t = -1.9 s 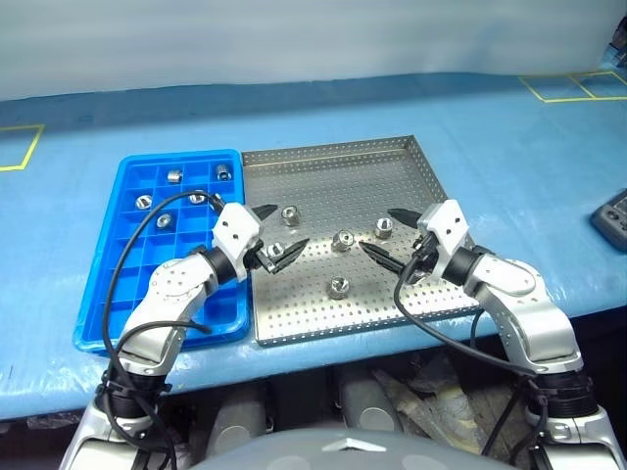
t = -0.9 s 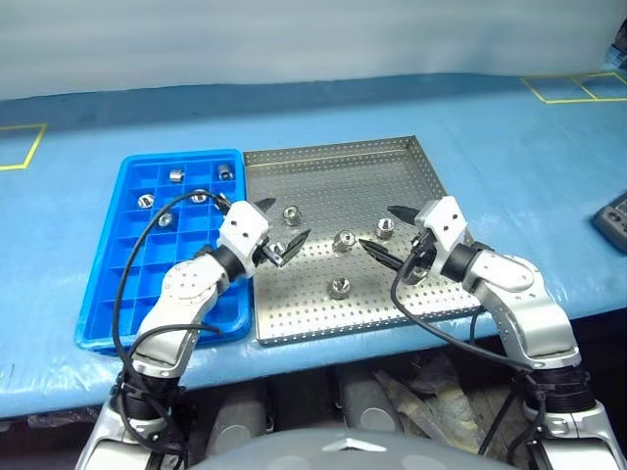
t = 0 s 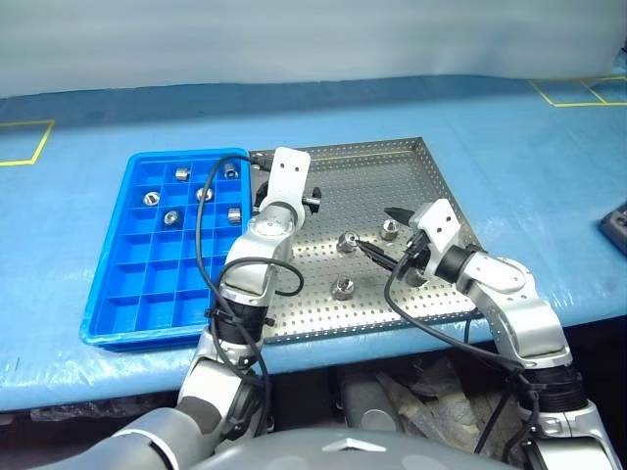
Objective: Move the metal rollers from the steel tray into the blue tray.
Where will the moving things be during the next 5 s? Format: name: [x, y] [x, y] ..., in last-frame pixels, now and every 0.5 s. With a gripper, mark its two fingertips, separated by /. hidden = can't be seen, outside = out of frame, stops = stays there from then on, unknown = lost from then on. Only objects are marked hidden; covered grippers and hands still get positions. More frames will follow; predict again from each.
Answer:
left gripper: [265, 184]/[316, 188] [260, 201]/[306, 206] [264, 211]/[297, 215] [243, 212]/[269, 213] [180, 210]/[205, 208] [118, 208]/[140, 203] [173, 218]/[200, 222] [233, 227]/[265, 242] [279, 237]/[313, 259] [274, 242]/[306, 263] [273, 249]/[309, 273]
right gripper: [355, 240]/[383, 210] [354, 237]/[384, 207] [354, 235]/[384, 206] [350, 235]/[380, 204] [339, 236]/[367, 202] [328, 237]/[354, 199] [317, 244]/[341, 200] [325, 245]/[351, 204] [332, 245]/[359, 206] [329, 243]/[356, 204] [327, 242]/[355, 204]

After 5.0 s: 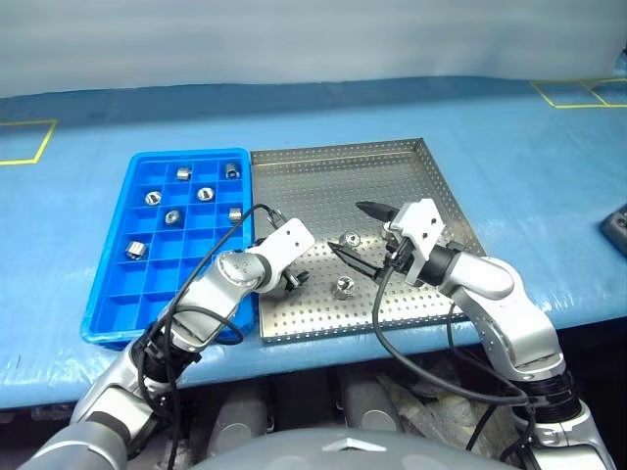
metal roller: [135, 251] [134, 251] [135, 251] [139, 248] [151, 241] [155, 239] [154, 238] [152, 240] [140, 247] [129, 254] [126, 256]
metal roller: hidden hidden [288, 231] hidden [150, 285] [146, 287] [140, 292] [136, 302] [127, 310] [118, 319] [117, 320]
metal roller: [344, 287] [343, 287] [344, 287] [347, 288] [354, 290] hidden [357, 291] [355, 290] [347, 289] [339, 287] [334, 285]
metal roller: [390, 230] [389, 229] [390, 230] hidden [409, 235] [407, 236] [407, 236] [404, 235] [394, 232] [384, 228] [382, 227]
left gripper: [273, 249]/[309, 273] [280, 250]/[304, 265] [279, 230]/[300, 241] [205, 210]/[228, 214] [155, 255]/[178, 260] [136, 283]/[159, 288] [130, 288]/[154, 292] [156, 286]/[188, 292] [231, 278]/[259, 294] [307, 270]/[331, 296] [322, 269]/[344, 293]
right gripper: [327, 242]/[355, 204] [326, 240]/[355, 203] [326, 239]/[355, 201] [323, 240]/[350, 202] [310, 251]/[332, 209] [293, 275]/[307, 227] [281, 287]/[293, 235] [291, 276]/[306, 228] [319, 256]/[343, 215] [348, 235]/[381, 202] [349, 230]/[383, 197]

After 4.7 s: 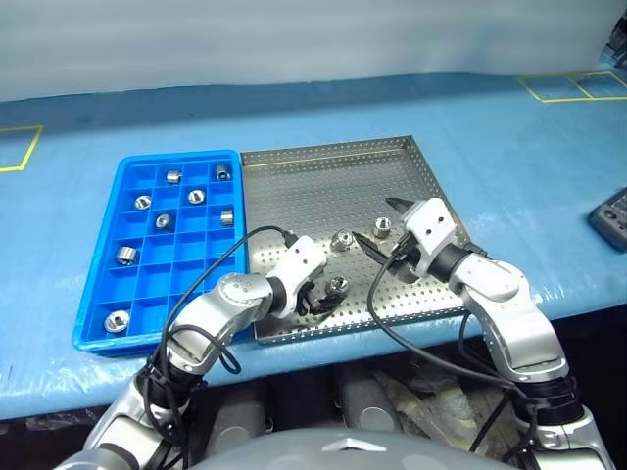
metal roller: [126, 256] [126, 256] [126, 256] [127, 256] hidden hidden hidden hidden [144, 244] stops
metal roller: [117, 320] [117, 320] [117, 320] [117, 320] hidden hidden hidden hidden [130, 308] stops
metal roller: [337, 287] [333, 283] [328, 279] [289, 264] [192, 230] [176, 253] hidden hidden [175, 269] stops
metal roller: [341, 240] [341, 240] [341, 240] [344, 240] [352, 242] [362, 245] [362, 245] [361, 244] [358, 242] [354, 241] [361, 236]
metal roller: [382, 227] [382, 227] [382, 227] [382, 227] hidden [406, 235] hidden hidden hidden hidden hidden
metal roller: [409, 272] [409, 272] [409, 272] [410, 272] hidden hidden hidden [427, 283] [423, 281] hidden hidden
left gripper: [322, 269]/[346, 297] [322, 269]/[342, 291] [321, 269]/[339, 286] [282, 256]/[302, 271] [182, 225]/[207, 235] [165, 250]/[190, 257] [175, 232]/[213, 245] [207, 213]/[254, 234] [277, 229]/[311, 262] [286, 237]/[316, 273] [276, 239]/[308, 274]
right gripper: [351, 231]/[385, 199] [348, 230]/[382, 196] [345, 228]/[378, 194] [333, 235]/[364, 198] [309, 255]/[330, 212] [298, 259]/[317, 216] [304, 246]/[326, 207] [312, 232]/[339, 199] [328, 232]/[359, 210] [334, 246]/[362, 230] [343, 238]/[365, 223]

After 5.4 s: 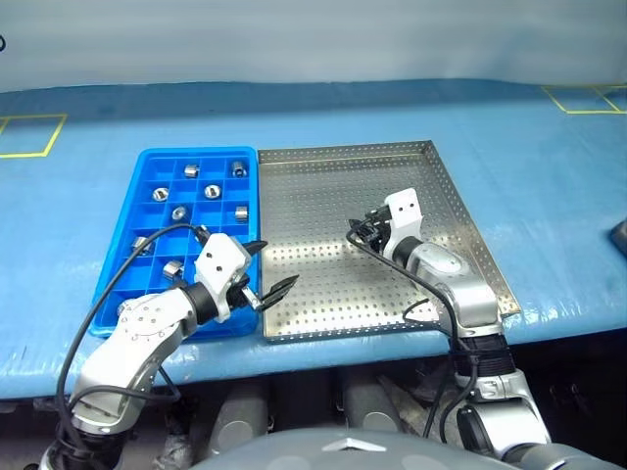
metal roller: [142, 246] [142, 246] [140, 247] [140, 247] [139, 247] [137, 249] [146, 243] [160, 235] [165, 232] stops
metal roller: [173, 270] [173, 270] [171, 271] [171, 271] [171, 271] [169, 273] hidden [188, 260] stops
metal roller: [366, 231] [368, 231] [370, 229] [371, 231] [369, 231] [365, 217] [282, 204] [216, 218] [228, 217] [226, 219] [227, 236]
metal roller: hidden hidden hidden hidden hidden hidden [407, 220] [419, 227] [425, 230] stops
metal roller: hidden hidden [420, 279] [420, 279] hidden [418, 278] hidden [439, 289] [443, 292] stops
left gripper: [267, 242]/[300, 274] [268, 238]/[299, 272] [268, 236]/[301, 269] [268, 236]/[301, 269] [268, 236]/[301, 269] [270, 244]/[301, 277] [230, 261]/[268, 293] [186, 265]/[232, 287] stops
right gripper: [349, 232]/[369, 214] [348, 230]/[370, 215] [350, 219]/[372, 209] [348, 225]/[376, 214] [348, 233]/[374, 219] [347, 220]/[373, 208] [264, 211]/[284, 193] [199, 232]/[215, 208] [216, 231]/[230, 208] [215, 233]/[230, 209] [211, 225]/[228, 196]

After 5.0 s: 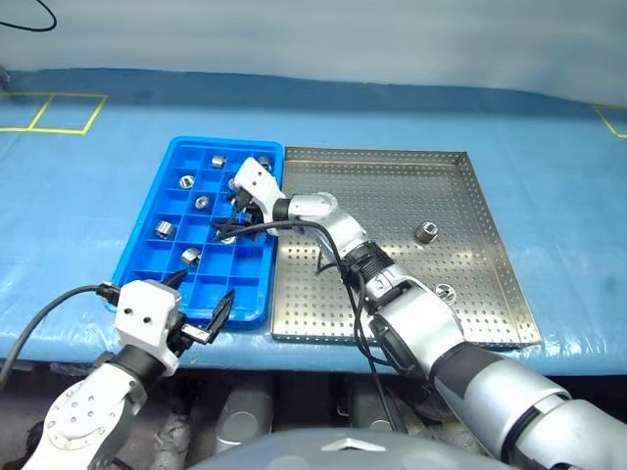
metal roller: [165, 230] [154, 236] [134, 248] [134, 248] [134, 248] [136, 246] [155, 235] [163, 230] [162, 230] [157, 233] [147, 239]
metal roller: hidden [137, 298] [121, 310] [121, 311] [121, 312] [122, 309] [139, 296] [146, 290] [144, 290] [139, 295] [129, 304]
metal roller: [191, 257] [181, 262] [165, 271] [165, 272] [165, 272] hidden [186, 259] [190, 258] [188, 258] [184, 260] [176, 265]
metal roller: [227, 236] hidden [201, 244] hidden hidden [204, 243] [219, 236] [226, 233] hidden hidden hidden
metal roller: [426, 232] hidden [399, 218] [391, 212] [383, 206] [352, 193] [241, 252] [192, 289] [199, 285] hidden hidden
metal roller: [444, 295] [433, 289] [417, 279] [417, 279] [417, 278] [419, 279] [434, 286] [439, 292] [438, 293] [435, 290] [427, 286]
left gripper: [187, 270]/[234, 290] [261, 223]/[300, 254] [291, 221]/[325, 255] [278, 227]/[312, 260] [264, 232]/[299, 265] [234, 241]/[270, 271] [193, 267]/[236, 296] [178, 285]/[220, 315] [173, 286]/[220, 312] [210, 260]/[255, 288] [275, 217]/[315, 251]
right gripper: [211, 225]/[228, 196] [364, 194]/[388, 183] [379, 219]/[407, 203] [373, 215]/[399, 199] [367, 210]/[390, 196] [334, 200]/[357, 184] [229, 268]/[243, 239] [179, 307]/[191, 276] [185, 303]/[195, 271] [244, 278]/[263, 243] [344, 233]/[372, 207]

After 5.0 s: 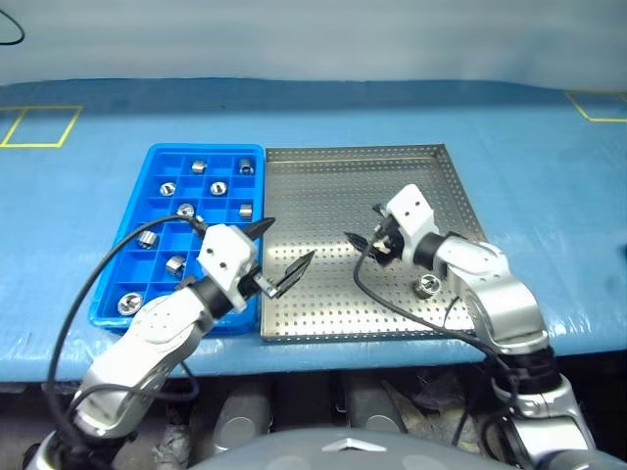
metal roller: [147, 239] [121, 257] [122, 257] [124, 256] [120, 258] hidden [159, 234] [159, 234] [159, 233] [152, 239] [124, 256]
metal roller: [129, 304] [108, 325] [110, 324] [111, 324] [108, 326] hidden hidden hidden hidden [135, 302] [113, 323]
metal roller: [176, 265] [153, 280] [155, 280] [156, 279] [152, 281] hidden [186, 259] [186, 259] [187, 259] hidden [158, 279]
metal roller: hidden [189, 250] [191, 249] [191, 249] [188, 250] [209, 241] [223, 236] [223, 236] [224, 235] hidden [193, 248]
metal roller: hidden hidden hidden hidden hidden [194, 303] [205, 294] [205, 294] [206, 295] hidden hidden
metal roller: [427, 286] [408, 270] [408, 269] [407, 266] [395, 251] [300, 224] [253, 222] [246, 246] [246, 261] [246, 262] hidden
left gripper: [275, 217]/[315, 251] [324, 230]/[352, 268] [326, 250]/[350, 291] [322, 248]/[345, 290] [312, 247]/[337, 288] [215, 216]/[257, 249] [189, 243]/[236, 268] [198, 246]/[243, 272] [214, 238]/[259, 265] [258, 209]/[299, 238] [281, 189]/[318, 214]
right gripper: [344, 233]/[372, 207] [382, 266]/[412, 246] [389, 272]/[417, 258] [391, 268]/[414, 256] [379, 255]/[405, 241] [283, 230]/[302, 211] [238, 232]/[253, 210] [232, 256]/[246, 234] [244, 250]/[260, 224] [324, 208]/[350, 189] [384, 223]/[419, 207]

